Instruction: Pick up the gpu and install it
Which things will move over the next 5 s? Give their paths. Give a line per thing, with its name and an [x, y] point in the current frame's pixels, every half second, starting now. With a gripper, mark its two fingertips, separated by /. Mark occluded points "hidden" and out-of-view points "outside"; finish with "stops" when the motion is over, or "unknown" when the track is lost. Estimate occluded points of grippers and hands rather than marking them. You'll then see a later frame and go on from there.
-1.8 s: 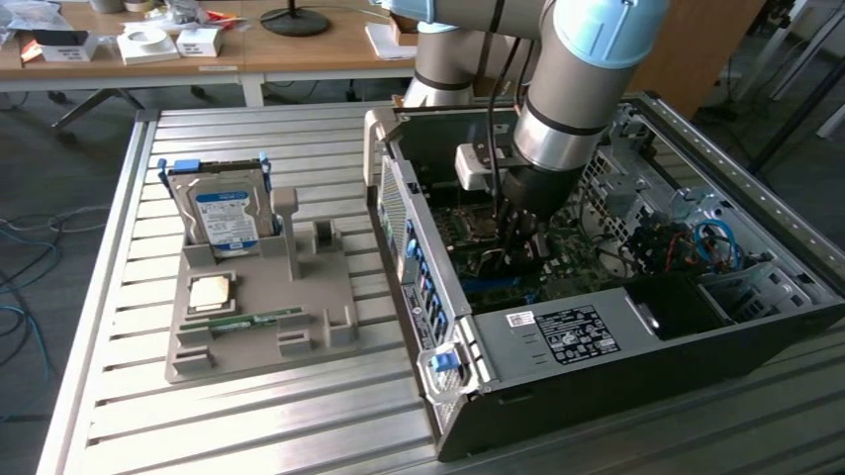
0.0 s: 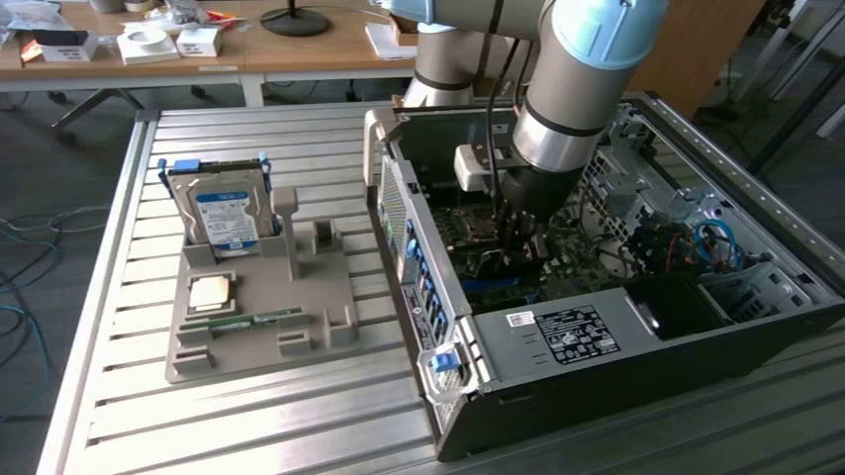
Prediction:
gripper: [500, 257]/[504, 268] [499, 258]/[503, 268] [499, 258]/[503, 268] [499, 258]/[503, 268] [499, 257]/[504, 269] [499, 255]/[504, 270] [500, 252]/[506, 267] [503, 243]/[509, 259] [506, 233]/[512, 248] [509, 225]/[515, 240] [511, 218]/[518, 234]

